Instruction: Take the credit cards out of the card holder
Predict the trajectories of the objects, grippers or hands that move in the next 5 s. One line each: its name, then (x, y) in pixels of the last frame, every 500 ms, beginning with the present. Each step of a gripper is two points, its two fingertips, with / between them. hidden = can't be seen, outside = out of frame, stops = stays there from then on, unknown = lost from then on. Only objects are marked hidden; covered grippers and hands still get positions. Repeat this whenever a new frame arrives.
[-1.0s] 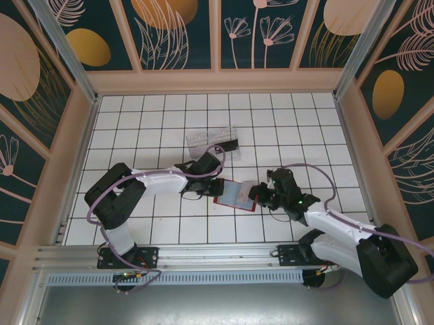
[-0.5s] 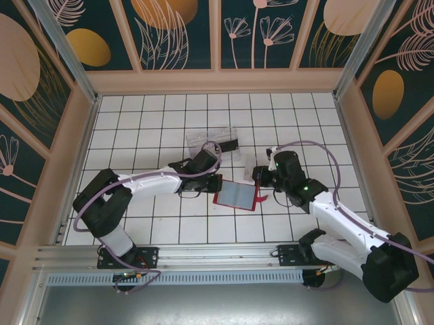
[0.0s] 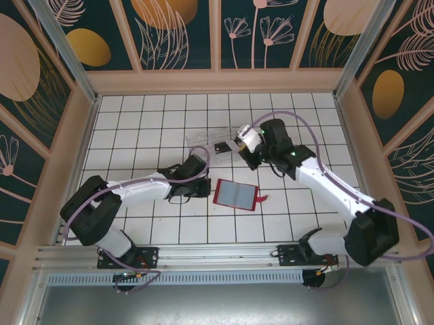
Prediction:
pale pink credit card: (235, 148) (218, 146) (204, 146) hidden hidden hidden hidden (199, 150) stops
robot's left gripper: (208, 188)/(208, 188) (187, 187)/(187, 187) (184, 188)/(184, 188) (184, 188)/(184, 188) (183, 187)/(184, 187) (183, 187)/(184, 187) (183, 189)/(183, 188) (183, 188)/(183, 188) (191, 187)/(191, 187) (195, 184)/(196, 184) (196, 182)/(196, 182)
robot's right gripper: (240, 151)/(240, 150) (221, 146)/(221, 146) (209, 145)/(209, 145) (204, 149)/(204, 149) (206, 150)/(206, 150) (206, 150)/(206, 150) (203, 148)/(202, 146) (201, 142)/(200, 139) (209, 140)/(211, 136) (224, 184)/(236, 178) (226, 190)/(240, 185)

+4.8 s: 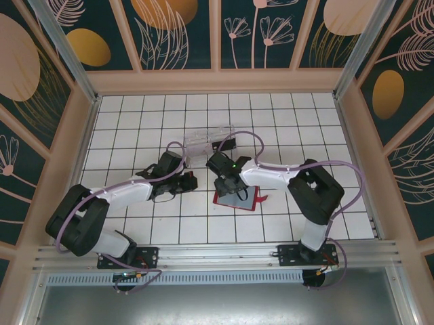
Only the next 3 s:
red card holder: (237, 195) (242, 196) (245, 197) stops
robot's left gripper: (196, 182)/(196, 182) (196, 182)/(196, 182) (196, 179)/(196, 179) (169, 165)/(187, 164) (119, 157)/(143, 147) (108, 154)/(132, 146) (113, 147)/(137, 142)
robot's right gripper: (223, 190)/(237, 184) (232, 192)/(246, 186) (237, 182)/(252, 178) (273, 159)/(296, 162) (303, 150)/(326, 156) (296, 149)/(319, 153) (294, 149)/(317, 152)

